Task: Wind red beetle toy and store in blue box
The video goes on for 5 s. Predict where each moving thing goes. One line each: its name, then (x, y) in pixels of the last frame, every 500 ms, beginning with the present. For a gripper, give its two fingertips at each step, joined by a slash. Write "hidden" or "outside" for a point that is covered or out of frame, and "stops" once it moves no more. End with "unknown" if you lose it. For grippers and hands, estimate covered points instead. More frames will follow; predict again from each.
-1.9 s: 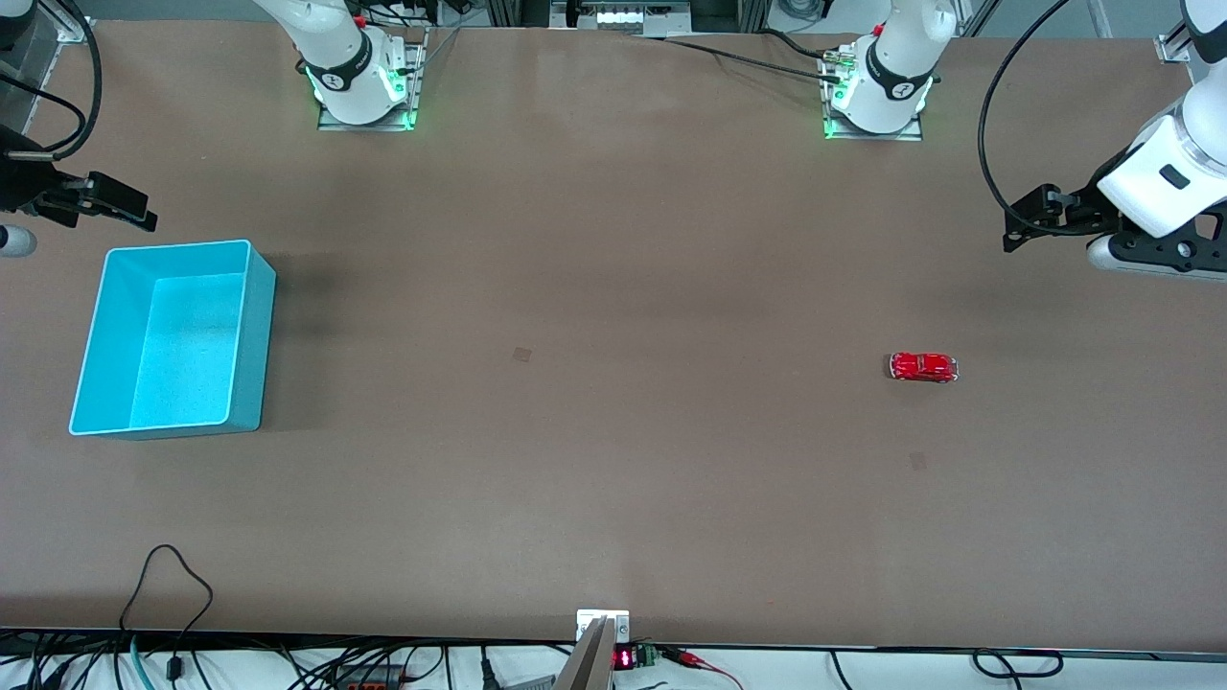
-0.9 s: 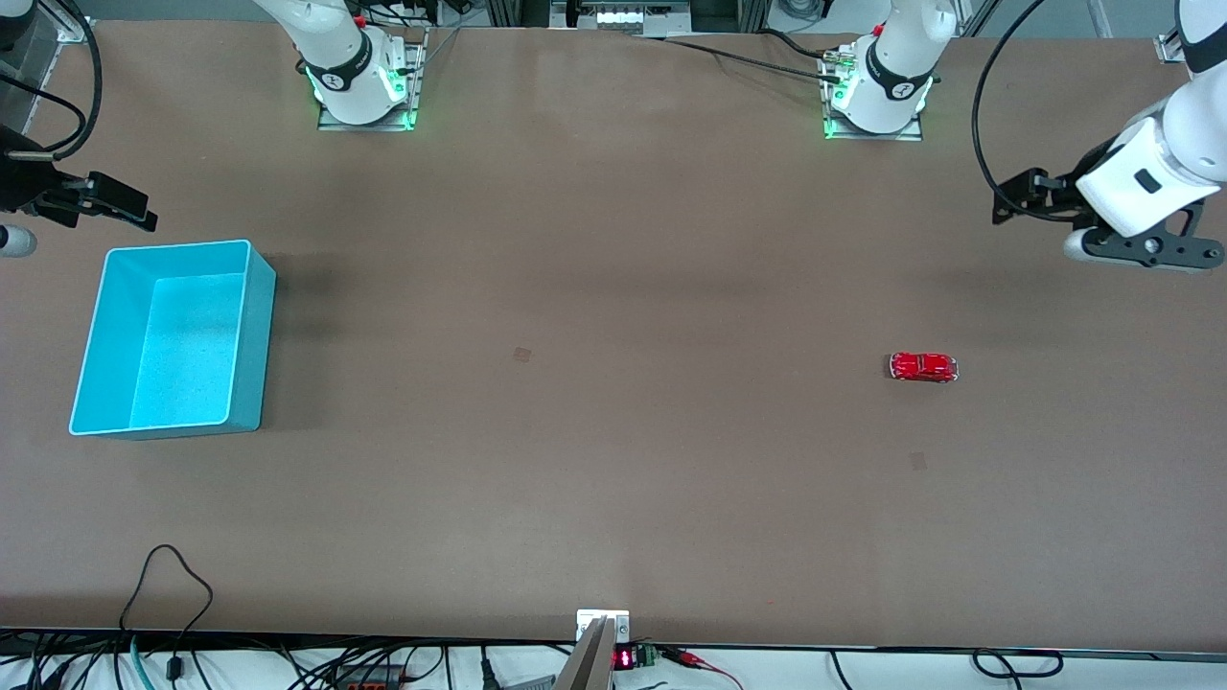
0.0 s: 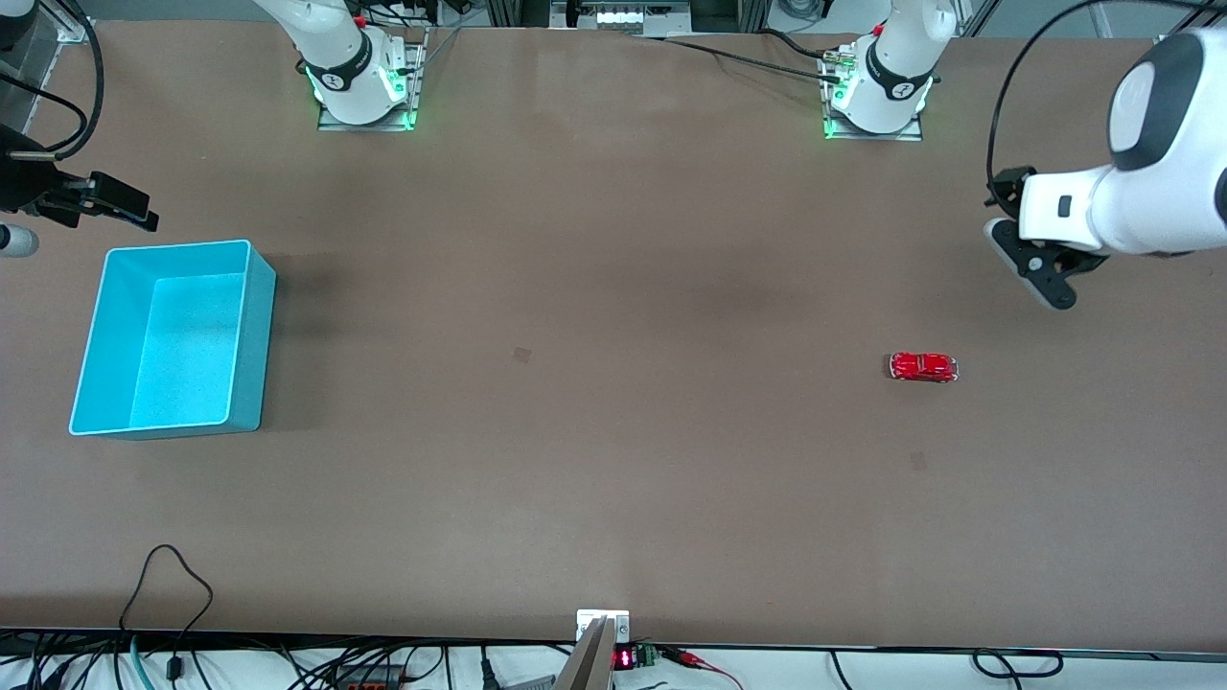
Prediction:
red beetle toy car: (922, 366) (922, 366) (922, 366) (922, 366) (922, 366) (922, 366) (960, 366) (993, 366) (976, 366) (846, 365) (664, 363)
robot's left gripper: (993, 203)/(1034, 251) (979, 282)/(1004, 334) (940, 338)/(954, 387) (923, 336)/(935, 384) (916, 344)/(923, 374) (915, 350)/(920, 371) (932, 350)/(936, 371) (990, 353)/(995, 374) (989, 351)/(998, 384) (992, 348)/(1004, 396) (1002, 310)/(1018, 365)

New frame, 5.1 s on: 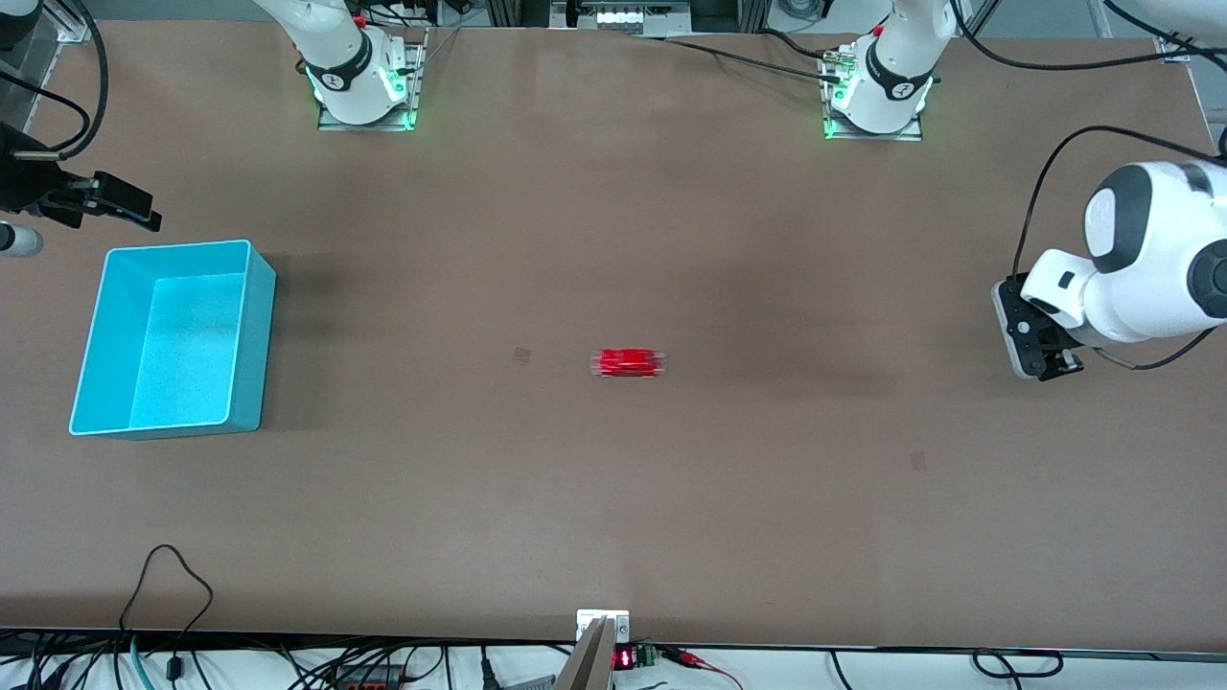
red beetle toy car: (629, 362) (501, 361) (423, 359) (404, 358) stops
robot's left gripper: (1004, 304)/(1021, 359) (1018, 266)/(1048, 321) (1003, 235)/(1054, 279) (962, 200)/(1037, 219) (1014, 266)/(1090, 269) (1009, 251)/(1083, 254) stops
robot's right gripper: (83, 221)/(155, 224) (83, 221)/(155, 224) (87, 222)/(158, 225) (96, 224)/(165, 225) (170, 268)/(235, 263) (286, 331)/(342, 310) (317, 345)/(360, 310) (361, 352)/(389, 308) (386, 370)/(406, 325) (396, 379)/(411, 334) (402, 374)/(410, 350)

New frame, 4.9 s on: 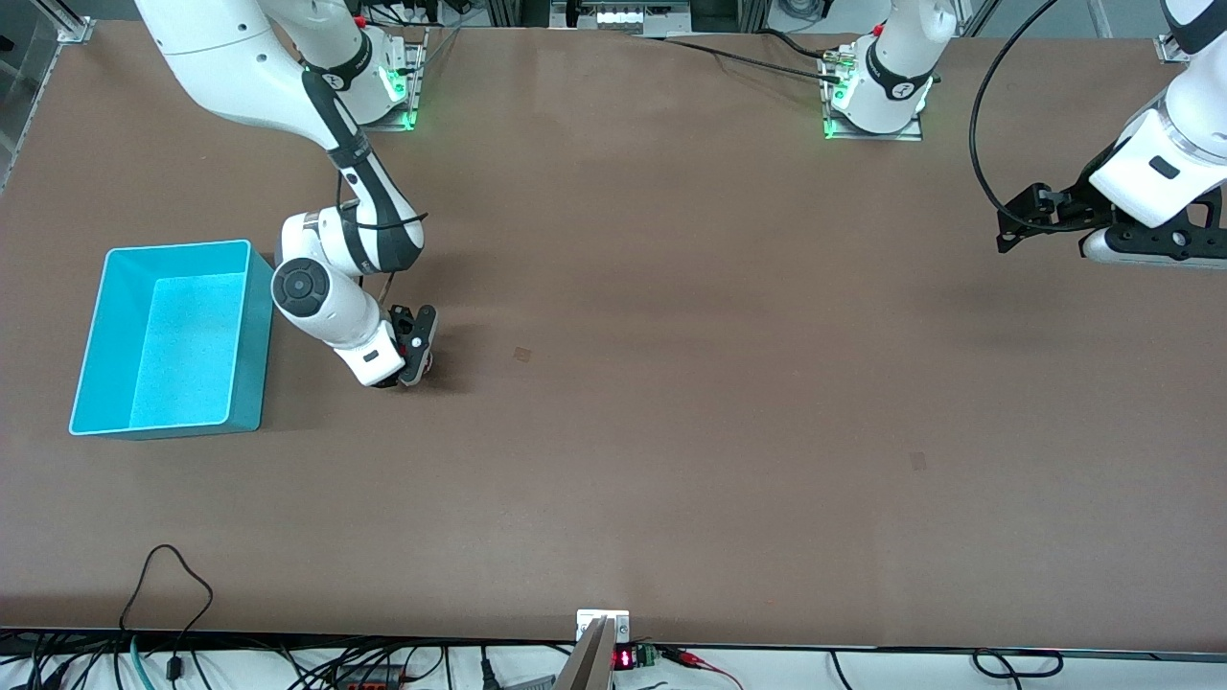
red beetle toy car: (401, 358) (343, 370) (264, 346) (185, 322) (192, 341) (197, 353) stops
robot's right gripper: (402, 374)/(411, 349) (338, 385)/(351, 359) (184, 386)/(210, 366) (177, 337)/(203, 331) (184, 352)/(208, 348) (183, 361)/(212, 358) (161, 364)/(210, 357) (122, 351)/(180, 337) (159, 333)/(224, 322) (111, 294)/(186, 287) (64, 279)/(139, 280)

